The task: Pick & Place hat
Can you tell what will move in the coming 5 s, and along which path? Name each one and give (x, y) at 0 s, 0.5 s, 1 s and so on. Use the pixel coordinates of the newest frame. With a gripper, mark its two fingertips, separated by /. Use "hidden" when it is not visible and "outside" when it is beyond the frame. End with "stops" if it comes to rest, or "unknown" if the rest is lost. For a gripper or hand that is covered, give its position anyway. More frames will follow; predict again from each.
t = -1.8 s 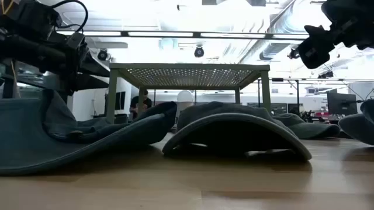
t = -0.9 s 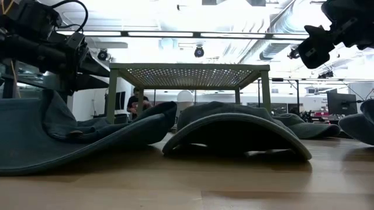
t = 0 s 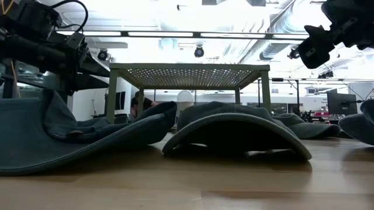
robot's right gripper: (332, 3)/(307, 26) (332, 3)/(307, 25) (331, 3)/(306, 26) (298, 22)/(286, 39) (277, 40)/(277, 52) (276, 46)/(280, 50) (283, 55)/(291, 58) (291, 78)/(303, 80) (293, 90)/(303, 90) (285, 109)/(293, 107) (284, 115)/(293, 114)

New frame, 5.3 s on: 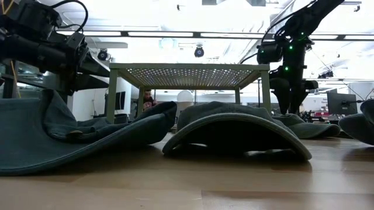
green baseball cap: (298, 127) (306, 129) (310, 113) (314, 98) (294, 76) (267, 54) (244, 45) (221, 53) (218, 60) (214, 56) (216, 58)
robot's right gripper: (283, 115)/(291, 114) (290, 125)/(298, 124) (298, 124)/(298, 124) (305, 94)/(305, 94) (287, 56)/(287, 56) (262, 43)/(262, 43) (247, 30)/(247, 30) (223, 47)/(223, 47) (214, 56)/(214, 56) (220, 46)/(220, 46) (216, 50)/(216, 50)

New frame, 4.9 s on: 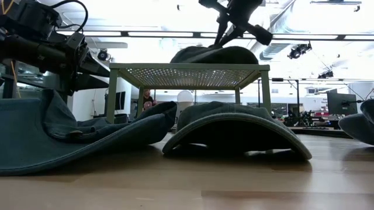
green baseball cap: (214, 57) (221, 59) (221, 59) (221, 59) (222, 59) (222, 59) (222, 59) (222, 59) (221, 57) (220, 54) (218, 51)
robot's right gripper: (215, 48)/(215, 48) (219, 52)/(219, 52) (218, 54)/(218, 54) (215, 56)/(215, 56) (210, 52)/(218, 56) (223, 34)/(230, 37) (259, 15)/(257, 15) (251, 43)/(247, 34) (247, 56)/(244, 48) (244, 53)/(243, 50) (238, 37)/(238, 36)

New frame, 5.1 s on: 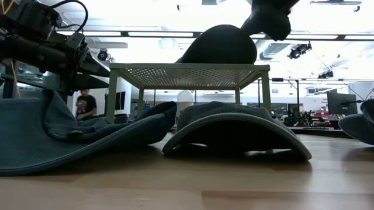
green baseball cap: (218, 50) (225, 52) (225, 55) (224, 58) stops
robot's right gripper: (238, 37)/(238, 36) (244, 41)/(244, 40) (239, 47)/(239, 46) (236, 53)/(237, 49) (242, 32)/(242, 27) (274, 50)/(278, 47) (267, 56)/(268, 56) (333, 48)/(333, 48) outside/(366, 38) outside/(369, 76) outside/(345, 98)

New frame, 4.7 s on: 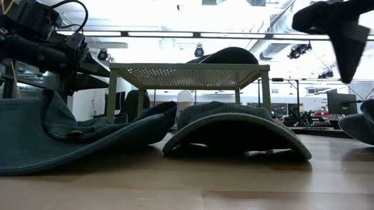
dark blue baseball cap: (366, 124) (366, 124) (366, 124) (366, 124) (364, 122) (358, 107) (347, 68) (330, 25) (290, 11) (242, 9) (221, 5)
robot's left gripper: (110, 82)/(113, 72) (110, 82)/(113, 72) (110, 82)/(113, 72) (110, 82)/(113, 72) (110, 82)/(113, 72) (110, 82)/(113, 72) (110, 82)/(113, 72) (110, 82)/(113, 72) (110, 82)/(114, 72) (111, 81)/(114, 70) (113, 33)/(101, 18)
robot's right gripper: outside/(348, 83) outside/(348, 102) outside/(356, 118) outside/(362, 121) outside/(372, 122) (332, 88)/(332, 88) outside outside outside outside outside

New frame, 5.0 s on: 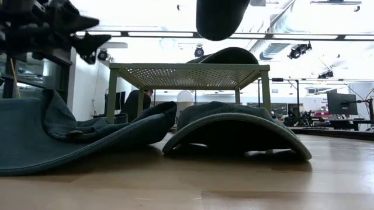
dark blue baseball cap: (221, 5) (178, 7) (186, 6) (186, 8) (193, 9) (201, 8) (195, 8) (185, 8) (168, 12) (149, 11) (147, 14)
robot's left gripper: (113, 33)/(101, 18) outside outside outside outside outside outside outside outside outside outside

